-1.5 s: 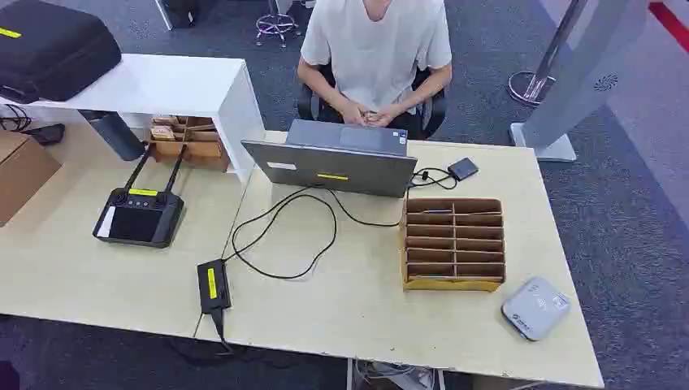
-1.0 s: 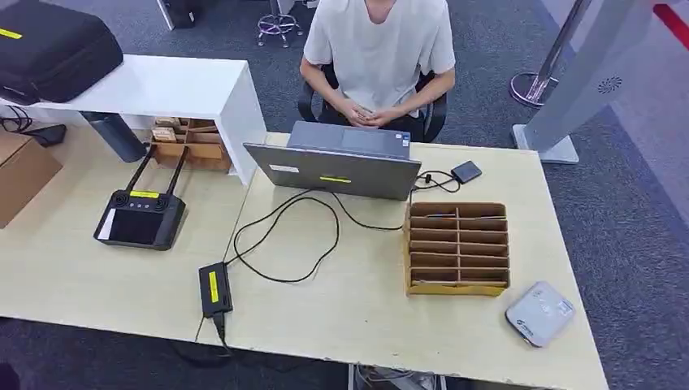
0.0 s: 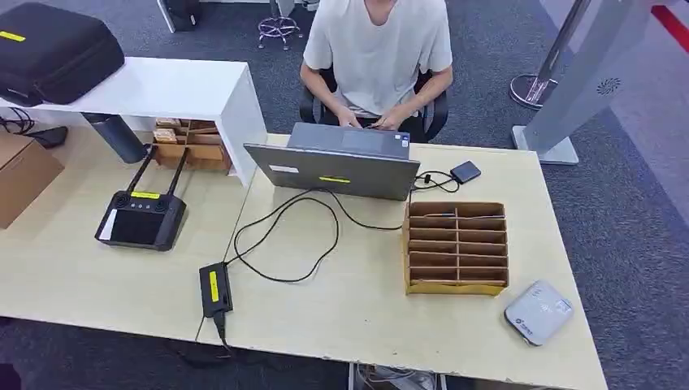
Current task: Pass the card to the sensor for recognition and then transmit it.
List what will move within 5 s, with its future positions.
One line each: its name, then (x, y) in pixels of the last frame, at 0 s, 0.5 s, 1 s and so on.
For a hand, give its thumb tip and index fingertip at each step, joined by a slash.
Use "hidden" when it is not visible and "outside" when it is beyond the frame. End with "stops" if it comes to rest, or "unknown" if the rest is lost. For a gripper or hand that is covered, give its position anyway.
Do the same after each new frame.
small tan card: (375, 126) (393, 112) (412, 99) (462, 96) (520, 97) hidden hidden (568, 111) (585, 114) (612, 121) (625, 140)
five-fingered robot hand: outside outside outside outside (551, 95)/(572, 46) (538, 98)/(551, 66) (532, 102)/(537, 83) (554, 109)/(554, 91) (583, 117)/(586, 96) (610, 123)/(611, 102) (624, 138)/(623, 115)
human hand on the left: (360, 125)/(355, 131) (362, 125)/(358, 132) (363, 125)/(360, 132) (365, 124)/(362, 132) (367, 123)/(364, 130) (368, 122)/(365, 130) (369, 121)/(366, 130) (370, 119)/(367, 127) (372, 117)/(369, 126) stops
human hand on the right: (374, 125)/(382, 130) (391, 107)/(396, 119) (408, 90)/(410, 107) (463, 88)/(458, 104) (527, 90)/(515, 103) (522, 94)/(512, 109) (500, 98)/(495, 114) (419, 102)/(416, 113) (377, 120)/(383, 128) (373, 112)/(380, 125) (374, 114)/(383, 125)

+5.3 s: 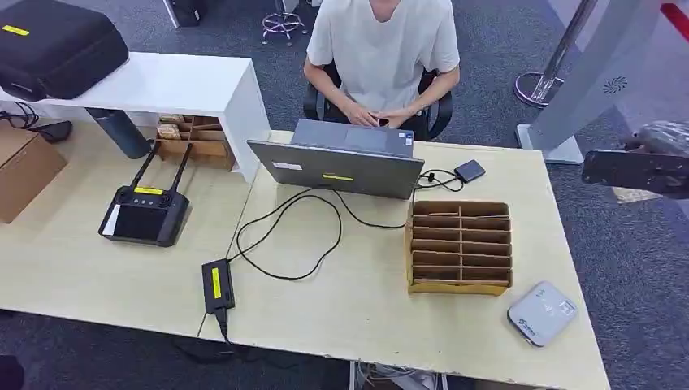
small tan card: (634, 180) (635, 250) (647, 271) (619, 321) (591, 333) (549, 318) (516, 303) (519, 285) (534, 250) (545, 171) (539, 119)
five-fingered robot hand: (629, 164)/(624, 142) (620, 235)/(610, 214) (632, 253)/(622, 237) (606, 306)/(595, 288) (579, 318)/(570, 301) (540, 311)/(532, 293) (511, 301)/(504, 283) (519, 281)/(513, 263) (533, 250)/(529, 232) (546, 175)/(541, 158) (544, 127)/(538, 110)
human hand on the left: (378, 119)/(375, 126) (375, 115)/(370, 125) (377, 116)/(371, 125) (379, 117)/(374, 125) (379, 116)/(375, 125) (378, 116)/(373, 125) (377, 115)/(372, 125) (377, 117)/(373, 125) (378, 118)/(373, 126) (372, 120)/(368, 128) (364, 122)/(361, 130)
human hand on the right: (377, 115)/(385, 126) (375, 114)/(383, 125) (380, 114)/(382, 125) (380, 114)/(381, 125) (381, 115)/(382, 125) (381, 115)/(381, 125) (380, 114)/(380, 125) (380, 114)/(382, 125) (382, 115)/(386, 127) (429, 115)/(432, 126) (509, 109)/(511, 123)

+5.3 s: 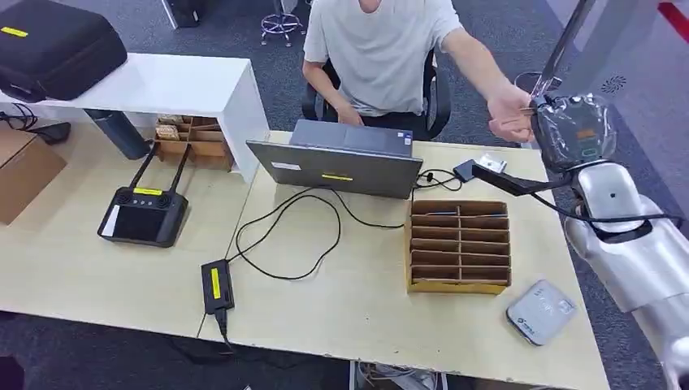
small tan card: (531, 110) (512, 113) (391, 112) hidden hidden hidden hidden hidden hidden hidden hidden
five-fingered robot hand: (537, 120)/(536, 102) (523, 131)/(520, 84) (521, 127)/(518, 80) (515, 160)/(513, 104) (509, 192)/(508, 129) (503, 225)/(503, 153) (510, 230)/(512, 161) (518, 235)/(522, 170) (518, 236)/(524, 172) (509, 230)/(516, 166) (502, 228)/(510, 165)
human hand on the left: (362, 122)/(360, 130) (362, 122)/(360, 130) (368, 122)/(364, 130) (371, 120)/(367, 129) (374, 118)/(371, 127) stops
human hand on the right: (527, 106)/(531, 121) (519, 110)/(520, 123) (396, 112)/(396, 120) (390, 113)/(392, 121) (384, 115)/(387, 122) (378, 116)/(382, 124) stops

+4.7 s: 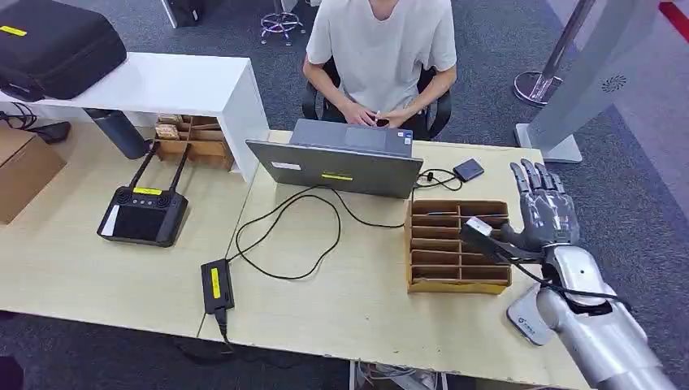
five-fingered robot hand: (505, 227)/(512, 164) (500, 229)/(508, 166) (494, 231)/(504, 167) (491, 232)/(502, 168) (489, 229)/(499, 165) (483, 226)/(491, 162) (480, 219)/(483, 174) (482, 210)/(479, 193) (483, 206)/(479, 199) (476, 205)/(487, 163) (473, 199)/(494, 132)
human hand on the right: (378, 116)/(385, 125) (377, 116)/(385, 125) (377, 116)/(385, 125) (377, 116)/(384, 125) (377, 116)/(384, 125) (377, 116)/(384, 125) (377, 115)/(384, 125) (377, 115)/(385, 125) (404, 115)/(405, 133) (435, 166)/(452, 174) (440, 205)/(469, 203)

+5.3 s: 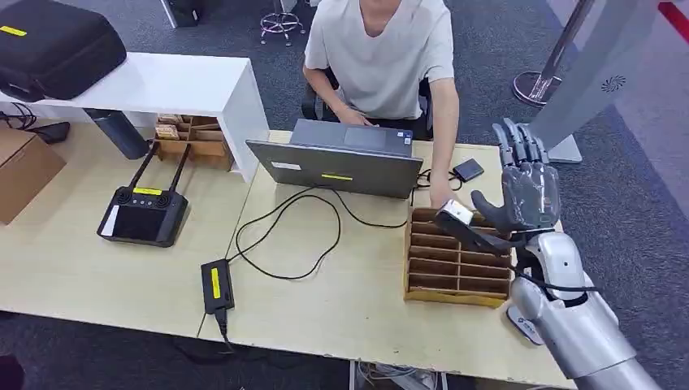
five-fingered robot hand: (475, 193)/(495, 125) (476, 223)/(490, 159) (468, 238)/(477, 166) (456, 241)/(461, 170) (449, 245)/(452, 176) (446, 248)/(449, 180) (461, 247)/(464, 181) (479, 243)/(484, 180) (487, 236)/(491, 190) (492, 224)/(488, 211) (493, 221)/(489, 212)
human hand on the right: (437, 209)/(464, 208) (446, 212)/(482, 210) (469, 213)/(494, 206) (474, 223)/(500, 211) (483, 219)/(512, 219) (492, 213)/(523, 226) (478, 175)/(500, 185) (428, 119)/(434, 127) (387, 123)/(392, 131) stops

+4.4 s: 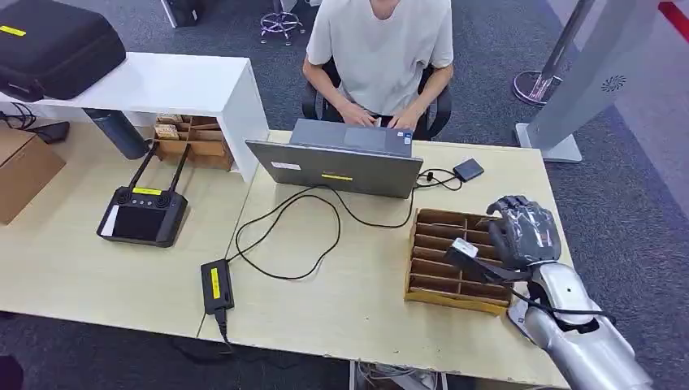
five-fingered robot hand: (492, 224)/(488, 211) (493, 222)/(488, 212) (494, 219)/(489, 212) (495, 217)/(490, 212) (522, 186)/(519, 173) (502, 213)/(516, 154) (493, 229)/(508, 161) (489, 238)/(502, 172) (486, 248)/(495, 183) (485, 242)/(488, 184) (484, 231)/(481, 183)
human hand on the right: (390, 124)/(395, 131) (389, 124)/(395, 131) (389, 124)/(394, 131) (389, 124)/(394, 131) (381, 118)/(388, 126) stops

